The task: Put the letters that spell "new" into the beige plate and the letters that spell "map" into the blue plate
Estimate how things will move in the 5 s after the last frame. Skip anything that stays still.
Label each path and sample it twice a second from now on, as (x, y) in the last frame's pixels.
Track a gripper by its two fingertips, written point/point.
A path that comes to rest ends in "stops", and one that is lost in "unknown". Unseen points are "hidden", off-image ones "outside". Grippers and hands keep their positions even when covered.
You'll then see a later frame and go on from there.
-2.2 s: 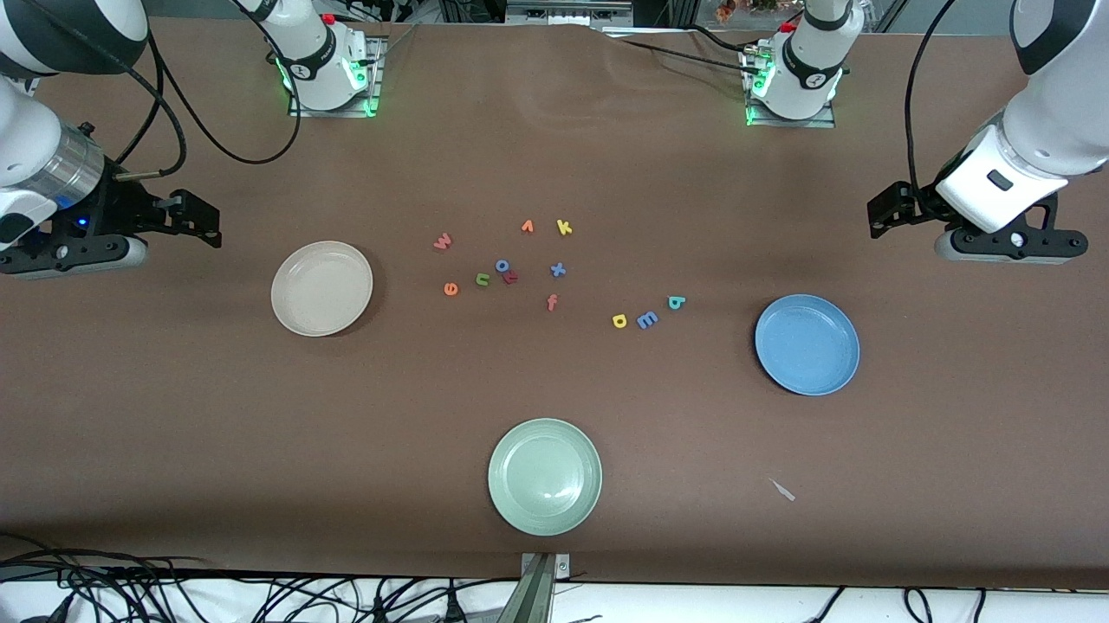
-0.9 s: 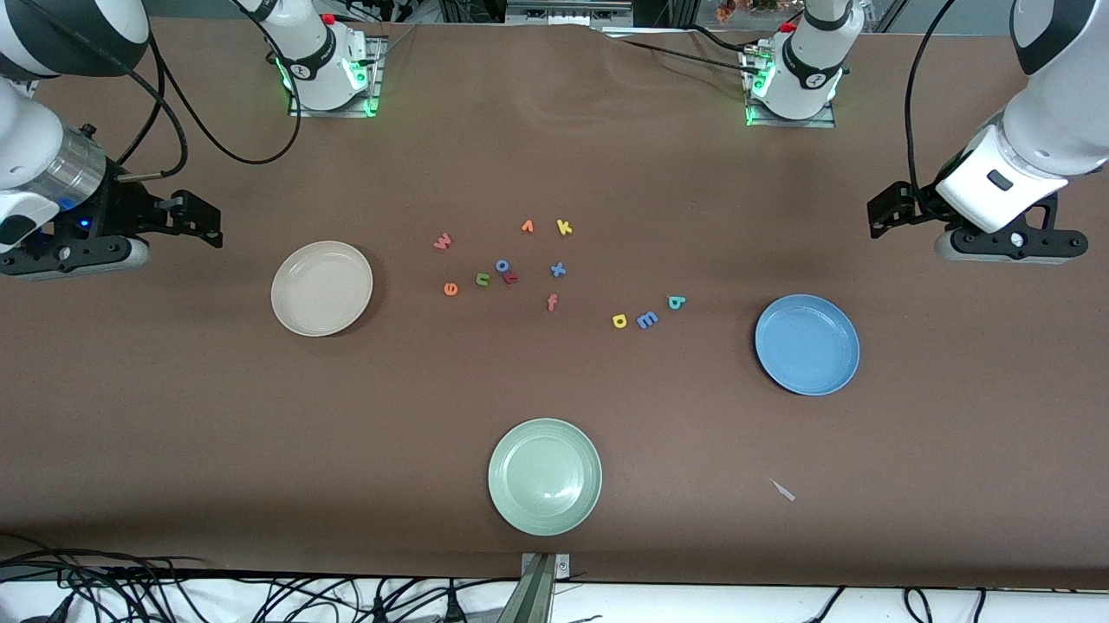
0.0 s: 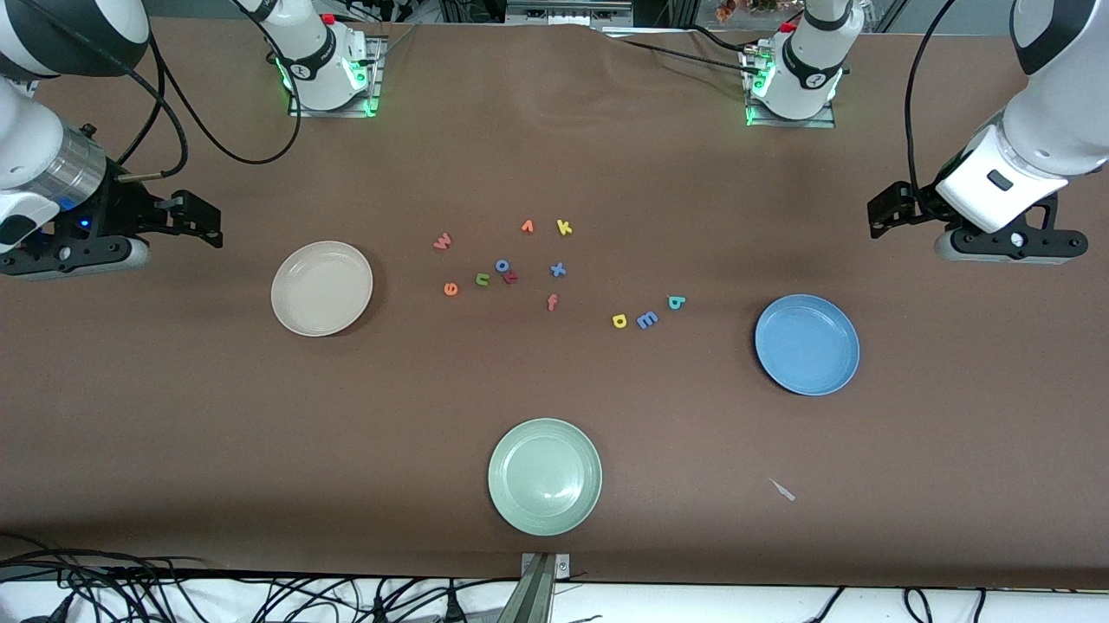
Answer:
robot's right gripper: (151, 248)/(218, 240) (151, 248)/(218, 239) (152, 248)/(219, 239) (152, 248)/(219, 239) (153, 248)/(220, 240) (154, 246)/(221, 238) (154, 246)/(221, 237) (154, 246)/(221, 237) (155, 246)/(221, 237) (158, 245)/(224, 236) (181, 239)/(244, 230)

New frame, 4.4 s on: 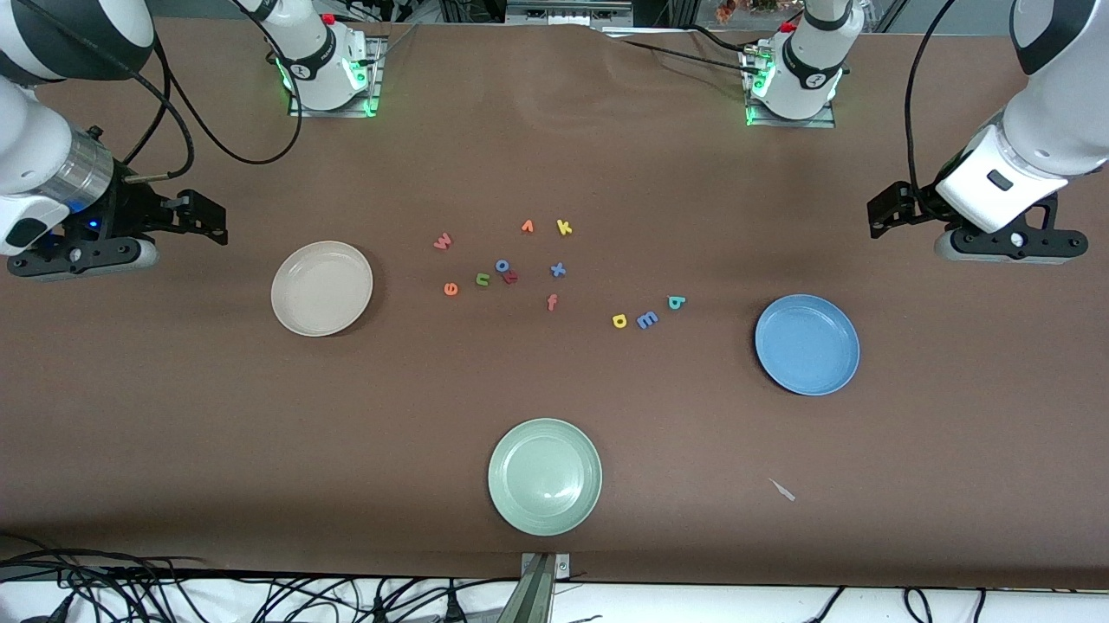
robot's left gripper: (873, 231)/(941, 234) (864, 221)/(931, 224) (834, 219)/(900, 227) (720, 255)/(774, 272) (674, 295)/(721, 314) (647, 307)/(684, 336) (636, 296)/(666, 330) (634, 307)/(658, 337) (642, 319)/(649, 329) (669, 319)/(677, 330) (778, 347)/(785, 359)
robot's right gripper: (157, 245)/(223, 237) (176, 240)/(240, 230) (233, 239)/(294, 231) (327, 230)/(382, 227) (385, 222)/(434, 222) (404, 218)/(448, 225) (428, 216)/(468, 224) (422, 227)/(462, 234) (420, 234)/(459, 240) stops

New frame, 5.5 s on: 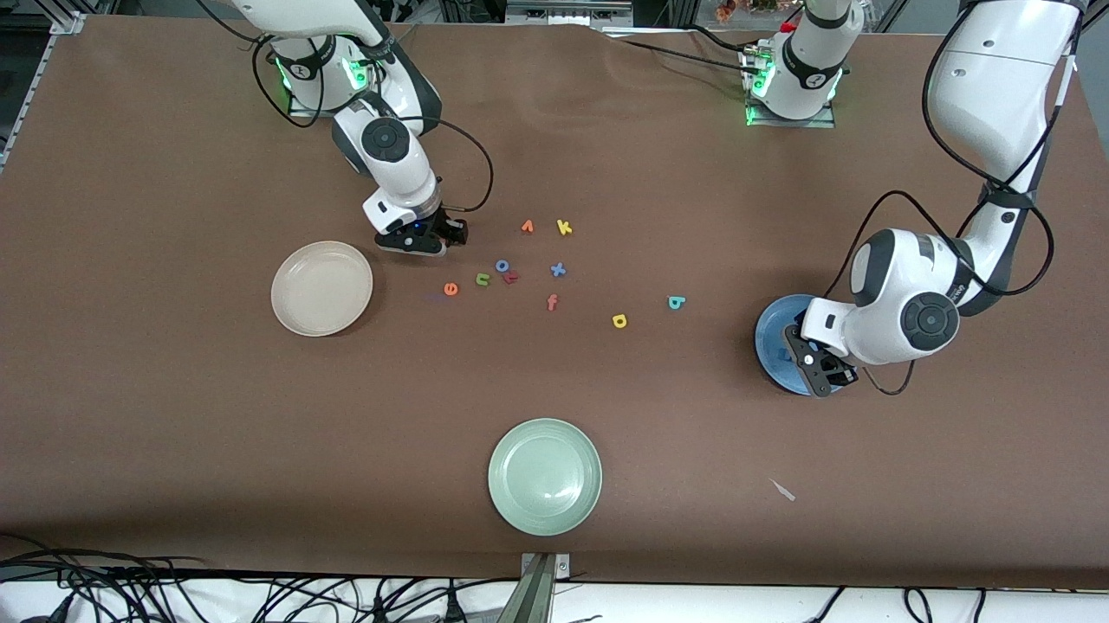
red letter w: (442, 241) hidden hidden hidden hidden (298, 284) (298, 284) (298, 284) (298, 284) (298, 284) hidden
robot's left gripper: (795, 335)/(811, 365) (759, 307)/(790, 346) (710, 287)/(751, 310) (672, 284)/(716, 294) (646, 279)/(689, 285) (643, 281)/(687, 286) (640, 283)/(682, 290) (651, 294)/(690, 302) (660, 300)/(688, 306) (667, 302)/(683, 306) (678, 304)/(694, 307)
robot's right gripper: (430, 242)/(450, 244) (422, 251)/(437, 254) (356, 269)/(374, 268) (284, 270)/(302, 267) (284, 271)/(324, 265) (380, 282)/(419, 282) (427, 287)/(464, 291) (434, 290)/(470, 294) (439, 290)/(465, 293) (444, 291)/(458, 293) (376, 295)/(391, 294)

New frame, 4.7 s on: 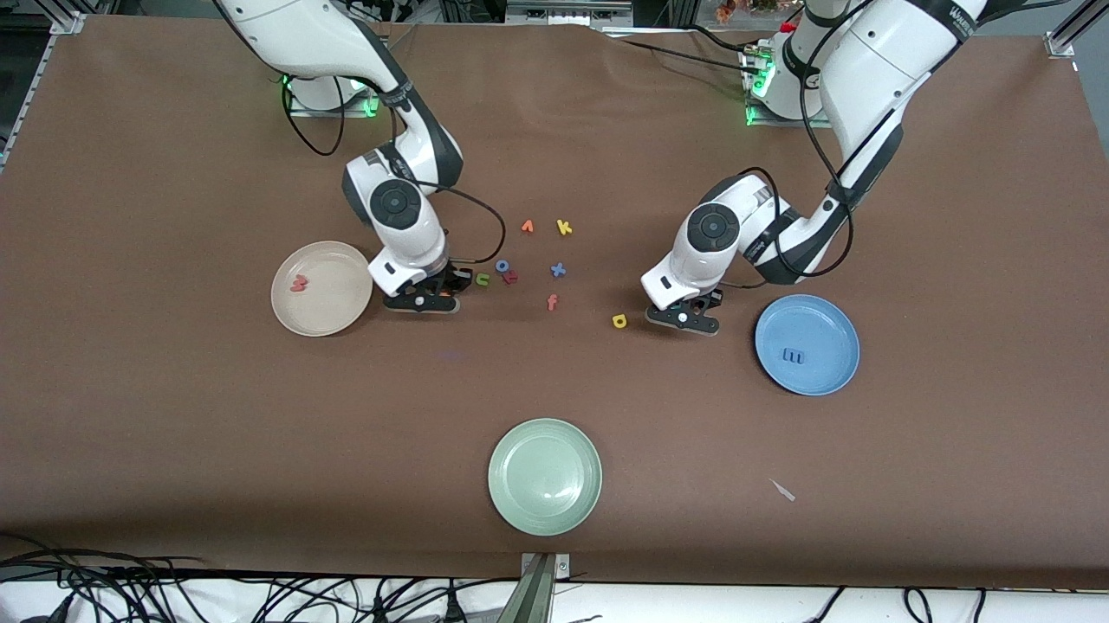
robot's left gripper: (667, 302)/(683, 306) (697, 308)/(714, 313) (770, 322)/(787, 329) (793, 324)/(809, 332) (772, 317)/(810, 337) (704, 296)/(750, 309) (627, 296)/(672, 298) (596, 316)/(639, 313) (600, 321)/(636, 318) (606, 319)/(626, 317) (614, 321)/(627, 320)
robot's right gripper: (435, 291)/(449, 292) (334, 293)/(349, 291) (302, 272)/(316, 269) (301, 274)/(324, 269) (346, 270)/(378, 267) (427, 264)/(458, 268) (462, 264)/(493, 270) (467, 270)/(496, 277) (470, 273)/(495, 279) (476, 277)/(489, 279) (445, 289)/(457, 290)

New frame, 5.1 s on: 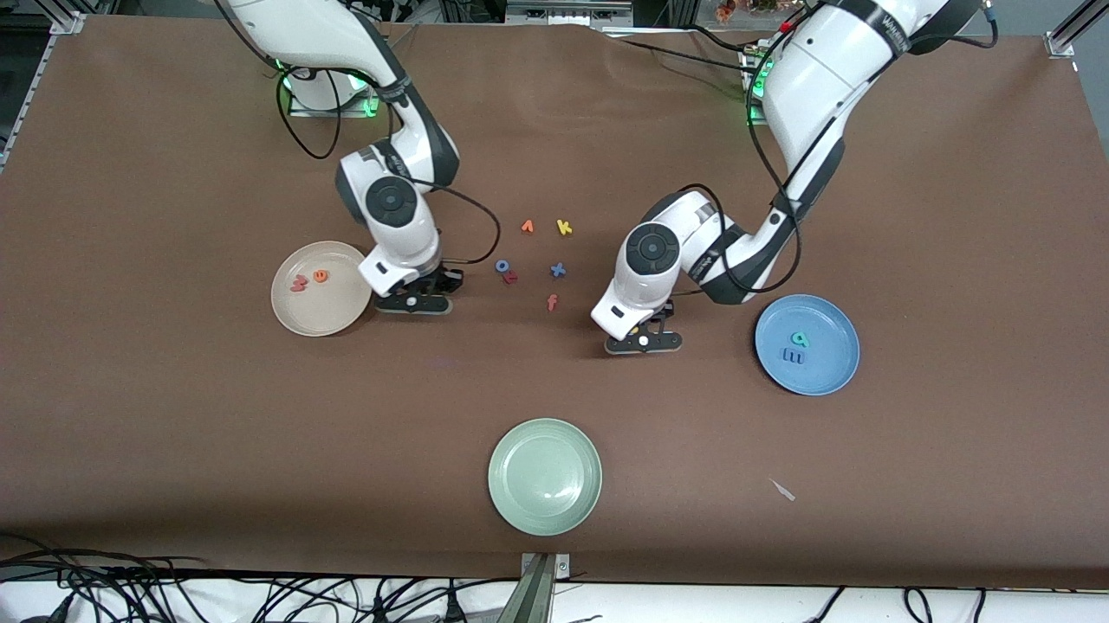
robot's left gripper: (623, 323)/(636, 322) (698, 331)/(713, 334) (805, 332)/(818, 338) (830, 334)/(843, 340) (820, 333)/(855, 351) (835, 311)/(890, 337) (852, 287)/(917, 315) (878, 258)/(945, 274) (867, 250)/(932, 257) (877, 237)/(943, 243) (893, 236)/(959, 240)
robot's right gripper: (424, 293)/(437, 293) (338, 278)/(352, 277) (324, 261)/(338, 259) (323, 268)/(344, 266) (320, 271)/(347, 268) (306, 269)/(340, 265) (258, 261)/(307, 254) (234, 259)/(299, 248) (206, 261)/(271, 252) (172, 250)/(239, 242) (148, 241)/(215, 236)

